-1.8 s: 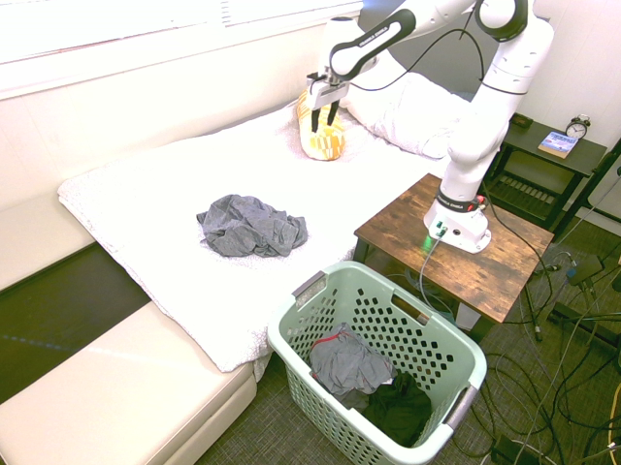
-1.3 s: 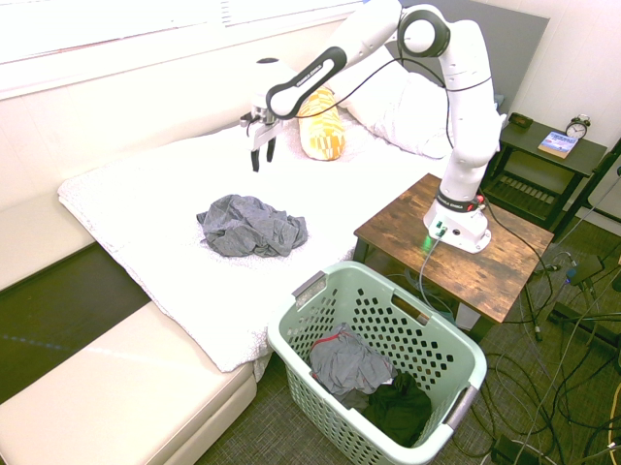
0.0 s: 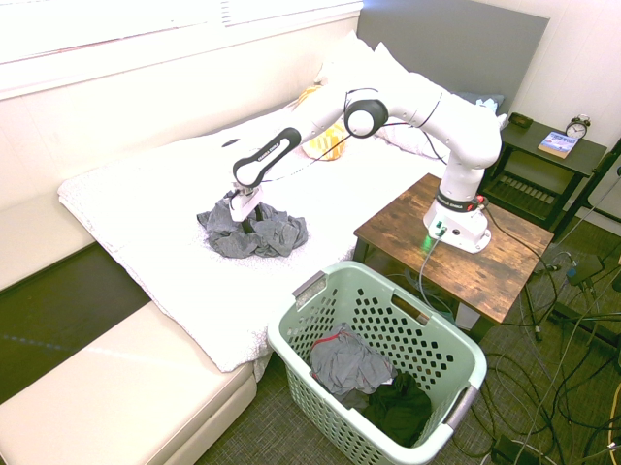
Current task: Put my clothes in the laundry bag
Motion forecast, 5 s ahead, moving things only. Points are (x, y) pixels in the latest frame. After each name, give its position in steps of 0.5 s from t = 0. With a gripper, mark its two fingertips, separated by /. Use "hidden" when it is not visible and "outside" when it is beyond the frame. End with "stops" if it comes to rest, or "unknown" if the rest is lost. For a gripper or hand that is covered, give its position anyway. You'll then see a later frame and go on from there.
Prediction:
gray shorts: (252, 229) (252, 231) (252, 231) (252, 230) (252, 228) (251, 224) (268, 237) (292, 257) (305, 274) (309, 279) (304, 280)
robot gripper: (248, 233)/(260, 221) (250, 239)/(260, 226) (252, 236)/(258, 229) (254, 233)/(257, 229) (254, 228)/(257, 225) (248, 205)/(251, 202) (276, 221)/(278, 218) (321, 247)/(322, 243) (354, 287)/(353, 280) (370, 316)/(366, 293) (344, 298)/(343, 276)

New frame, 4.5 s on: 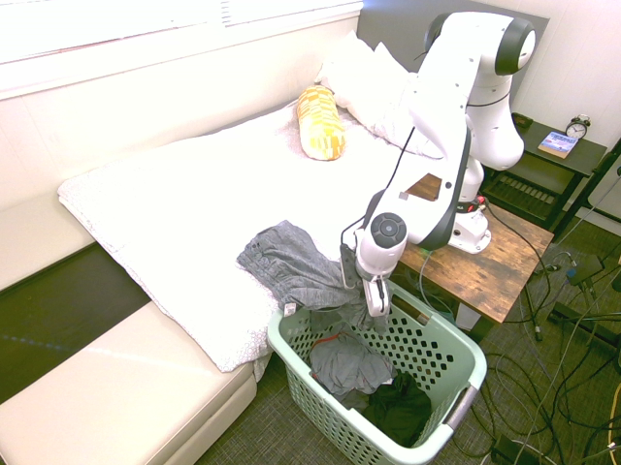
robot gripper: (372, 317)/(368, 294) (346, 299)/(345, 277) (300, 266)/(303, 245) (274, 246)/(280, 228) (273, 248)/(278, 230) (276, 253)/(280, 236) (276, 254)/(279, 238) (274, 250)/(277, 237) (270, 240)/(272, 233) (273, 232)/(275, 228) (350, 275)/(349, 271)

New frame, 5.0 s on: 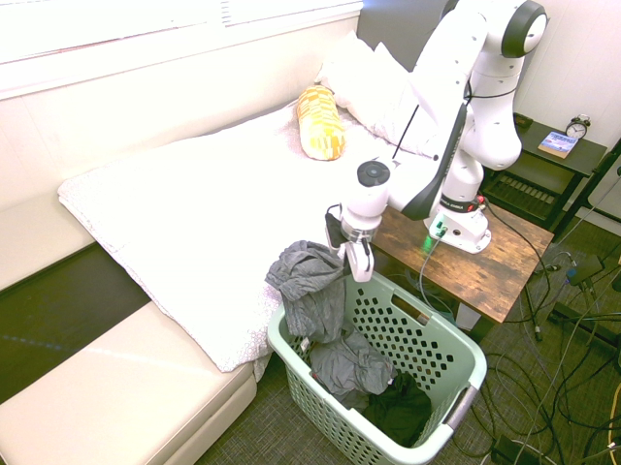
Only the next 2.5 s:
gray shorts: (310, 289) (324, 298) (332, 321) (339, 346) (343, 357) (343, 357)
robot gripper: (350, 275)/(349, 271) (375, 296)/(373, 291) (381, 304)/(375, 294) (385, 311)/(375, 295) (358, 278)/(352, 259) (305, 208)/(311, 191)

